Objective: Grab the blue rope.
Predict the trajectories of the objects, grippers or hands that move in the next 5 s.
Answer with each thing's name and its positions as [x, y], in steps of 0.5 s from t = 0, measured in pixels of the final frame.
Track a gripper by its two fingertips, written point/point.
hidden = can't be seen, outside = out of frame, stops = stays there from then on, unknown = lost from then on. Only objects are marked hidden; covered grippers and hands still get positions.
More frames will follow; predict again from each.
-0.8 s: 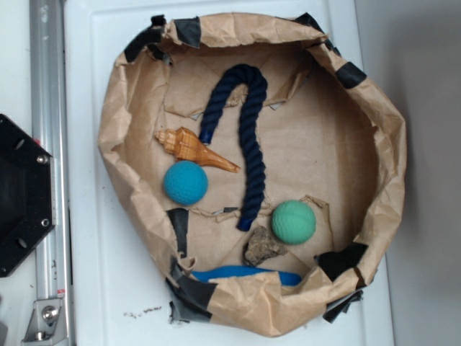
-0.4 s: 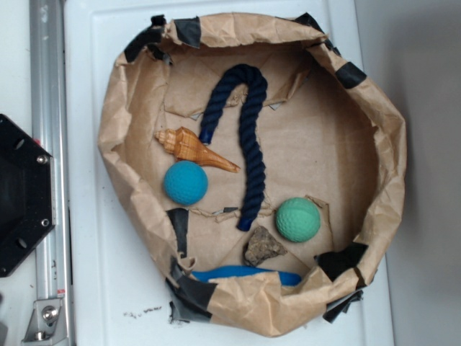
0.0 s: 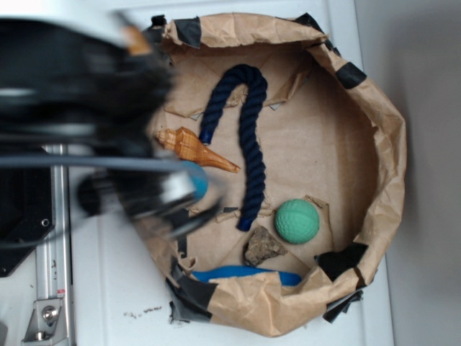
dark blue rope: [241, 133] [241, 133] [243, 134] [249, 136] [254, 138] stops
green ball: [297, 221] [300, 230] [303, 238] [307, 245] [311, 252] [298, 240] [300, 234] [304, 236] [296, 244] [287, 252] [278, 259]
brown rock: [263, 247] [261, 250] [257, 253] [252, 256] [247, 258] [245, 259] [245, 259] [245, 259] [243, 260] [241, 261] [239, 262]
black robot gripper: [148, 184]/[130, 101] [220, 204]/[199, 130] [262, 213]/[240, 145] [259, 204]/[238, 139] [257, 195]/[235, 132] [264, 180]/[239, 122] [270, 177]/[245, 119] [287, 189]/[263, 131] [284, 200]/[263, 138] [281, 210]/[263, 145] [277, 220]/[263, 151]

